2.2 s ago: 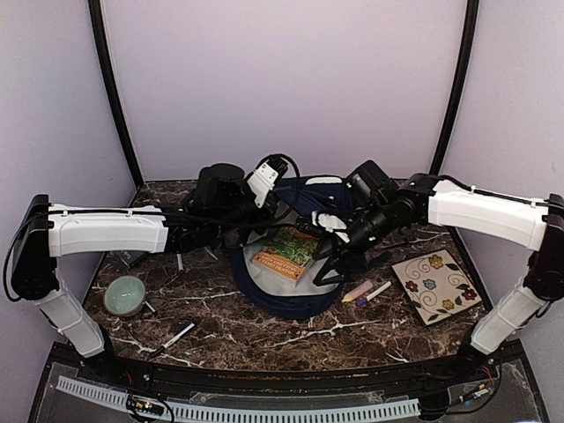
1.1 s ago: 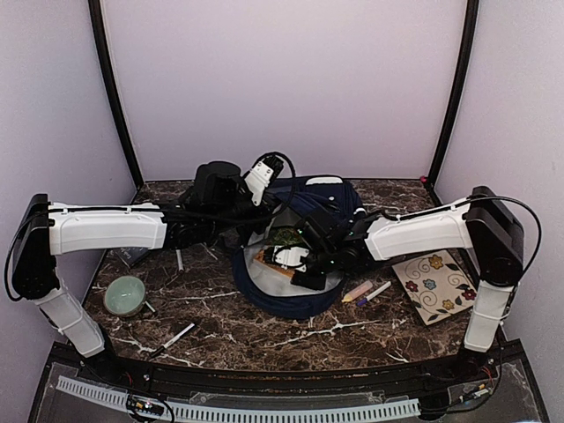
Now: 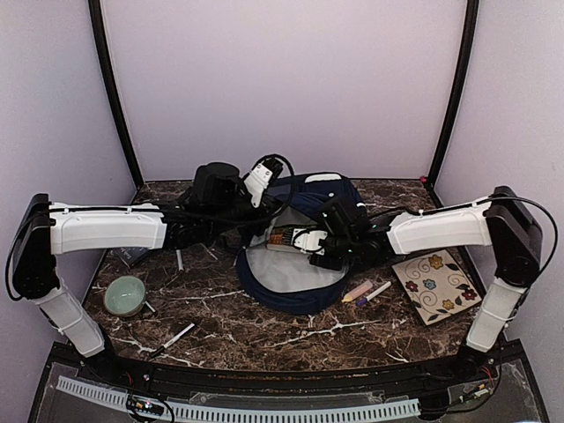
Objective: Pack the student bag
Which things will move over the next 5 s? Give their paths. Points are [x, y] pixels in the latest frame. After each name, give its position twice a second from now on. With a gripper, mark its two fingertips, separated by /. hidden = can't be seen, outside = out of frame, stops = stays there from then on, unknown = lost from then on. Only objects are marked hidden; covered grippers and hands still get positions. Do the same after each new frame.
navy blue backpack: [300, 240] [301, 240] [304, 236] [305, 230] stops
Wuthering Heights book: [145, 237] [145, 237] [145, 237] [145, 237] [145, 237] [145, 237] [145, 235] [154, 227] [179, 222] [191, 220] [191, 231]
left gripper: [282, 208]/[280, 212] [290, 237]/[288, 242] [294, 260]/[292, 264] [281, 224]/[274, 235] [184, 216]/[171, 222] [143, 226]/[130, 234] [129, 234]/[119, 246] [136, 223]/[123, 235] [161, 220]/[143, 226] [176, 209]/[156, 211] [184, 211]/[167, 213]
right gripper: [308, 250]/[310, 260] [316, 278]/[317, 296] [317, 285]/[319, 299] [319, 282]/[320, 292] [321, 281]/[321, 289] [321, 282]/[322, 290] stops

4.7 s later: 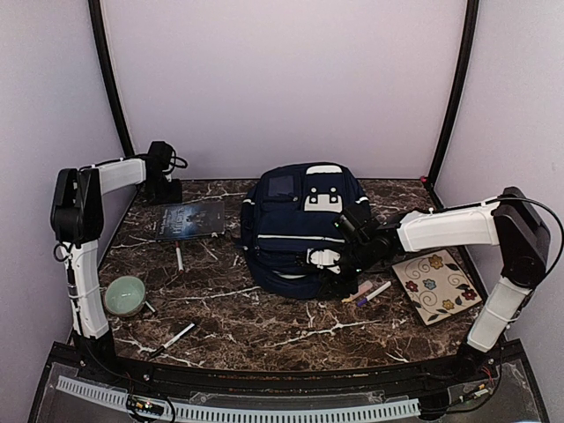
Wuthering Heights book: [191, 220] [191, 237] [191, 253] [191, 272] [191, 280] [192, 281] [194, 282] stops
white marker with red tip: [179, 257] [179, 270] [179, 283] [179, 298] [176, 304] [175, 306] [173, 306] stops
left gripper: [178, 202]/[159, 204] [188, 217]/[172, 218] [197, 232]/[185, 232] [208, 249]/[199, 249] [173, 231]/[151, 237] [162, 242]/[138, 250] [178, 243]/[156, 251] [193, 243]/[174, 251] [186, 246]/[165, 259] [171, 251]/[147, 270] [177, 261]/[155, 280]
right gripper: [318, 285]/[319, 293] [318, 285]/[319, 293] [318, 285]/[318, 293] [317, 285]/[318, 293] [273, 257]/[279, 264] [232, 265]/[241, 269] [230, 272]/[241, 276] [229, 278]/[240, 284] stops

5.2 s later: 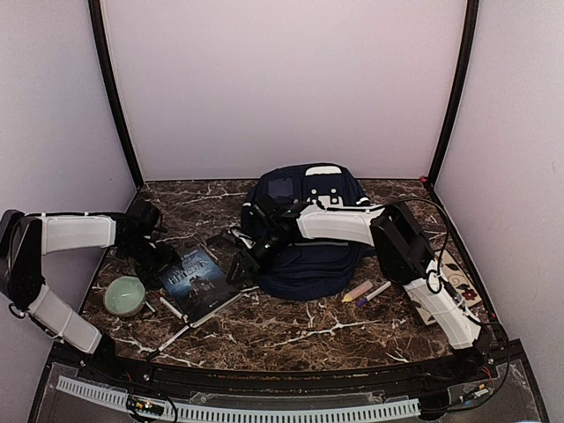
navy blue backpack: [305, 231] [307, 230] [310, 229] [313, 228] [316, 227] stops
Wuthering Heights book: [197, 284] [210, 278] [222, 274] [233, 273] [245, 272] [250, 271] [251, 266] [248, 261] [255, 218] [265, 215] [267, 211]
left gripper: [180, 264]/[159, 283] [198, 253]/[178, 272] [213, 245]/[195, 264] [218, 250]/[201, 269] [223, 255]/[207, 275] [229, 259]/[215, 278] [243, 262]/[232, 282] [243, 254]/[232, 271] [252, 215]/[250, 221] [264, 212]/[262, 217] [264, 208]/[262, 213]
right gripper: [227, 278]/[239, 284] [234, 277]/[244, 281] [240, 275]/[250, 278] [247, 267]/[259, 269] [255, 260]/[268, 261] [257, 258]/[271, 258] [255, 258]/[273, 257] [250, 248]/[271, 251] [303, 174]/[312, 182] [302, 203]/[304, 213] [289, 214]/[292, 219]

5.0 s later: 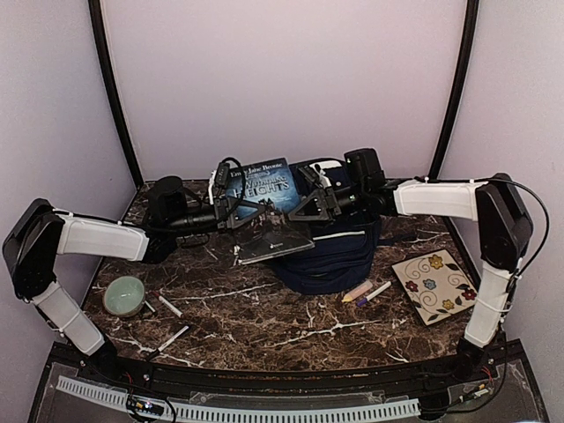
navy blue backpack: [318, 226] [318, 226] [318, 226] [318, 226] [318, 226] [318, 226] [318, 225] [316, 220] [314, 215] [312, 210] [308, 209]
Wuthering Heights book: [267, 211] [267, 210] [281, 201] [356, 171] [398, 188] [410, 200] [408, 205] [403, 215] [392, 229] [374, 246] [357, 246]
left gripper: [264, 208]/[262, 213] [264, 208]/[262, 213] [262, 203]/[254, 216] [279, 213]/[269, 230] [331, 258]/[319, 266] [335, 267]/[324, 273] [338, 256]/[332, 260] [336, 234]/[332, 238] [333, 211]/[329, 216] [327, 186]/[324, 191] [317, 177]/[314, 182]
right gripper: [289, 214]/[292, 219] [287, 214]/[290, 219] [299, 205]/[302, 210] [368, 180]/[371, 184] [412, 199]/[414, 203] [421, 211]/[423, 214] [419, 214]/[421, 218] [417, 222]/[418, 227] [408, 233]/[410, 238] [392, 249]/[394, 252] [373, 247]/[376, 251]

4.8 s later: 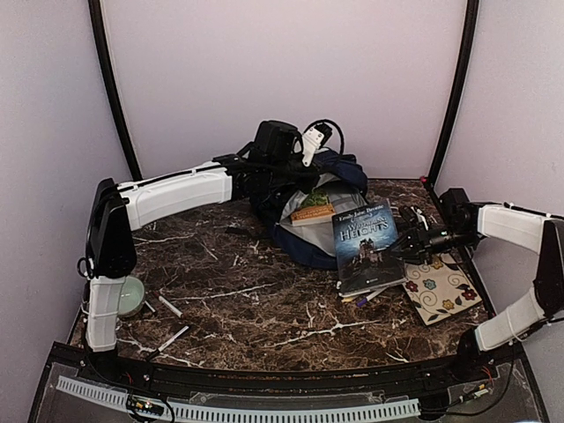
orange and green book: [311, 206] [306, 208] [301, 212] hidden hidden hidden hidden hidden hidden hidden [299, 221]
Wuthering Heights book: [368, 248] [342, 245] [320, 236] [309, 225] [308, 224] [308, 228] [308, 228] [307, 225] [306, 219] [304, 215] [302, 210]
left gripper: [318, 176]/[316, 181] [315, 178]/[313, 183] [311, 179]/[308, 184] [305, 182]/[302, 186] [300, 184]/[297, 188] [297, 186]/[295, 191] [296, 187]/[294, 191] stops
right gripper: [385, 249]/[388, 253] [357, 245]/[360, 249] [334, 235]/[337, 239] [321, 222]/[324, 226] [321, 217]/[325, 222] [335, 236]/[340, 244] [329, 250]/[333, 258] [320, 251]/[322, 259] [313, 243]/[316, 250] [312, 238]/[316, 245] [312, 232]/[316, 240]

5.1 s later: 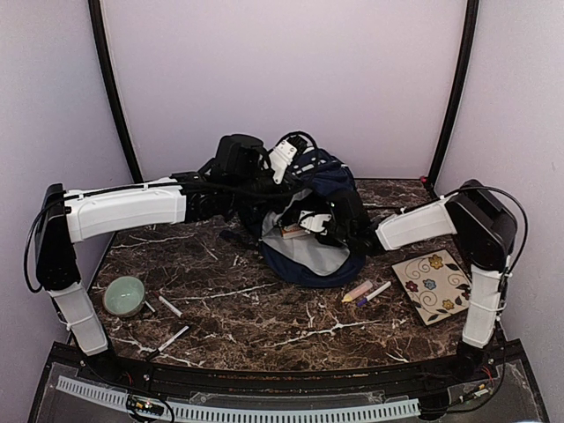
navy blue backpack: [304, 217] [305, 219] [307, 223] [305, 224] [304, 223] [304, 223] [298, 224] [275, 230] [268, 233] stops
left gripper: [295, 191]/[293, 196] [296, 199]/[293, 203] [319, 230]/[315, 235] [289, 217]/[281, 228] [242, 200]/[239, 210] [242, 213]/[240, 221] [233, 223]/[231, 228] [209, 239]/[207, 244] [210, 245]/[207, 257] [238, 281]/[228, 294] [248, 296]/[237, 309]
right gripper: [312, 231]/[316, 239] [341, 264]/[347, 272] [376, 234]/[387, 245] [374, 205]/[383, 213] [362, 209]/[368, 217] [358, 213]/[362, 220] [348, 210]/[351, 214] [324, 205]/[326, 210] [333, 185]/[341, 191] [328, 204]/[338, 216] [300, 236]/[313, 242]

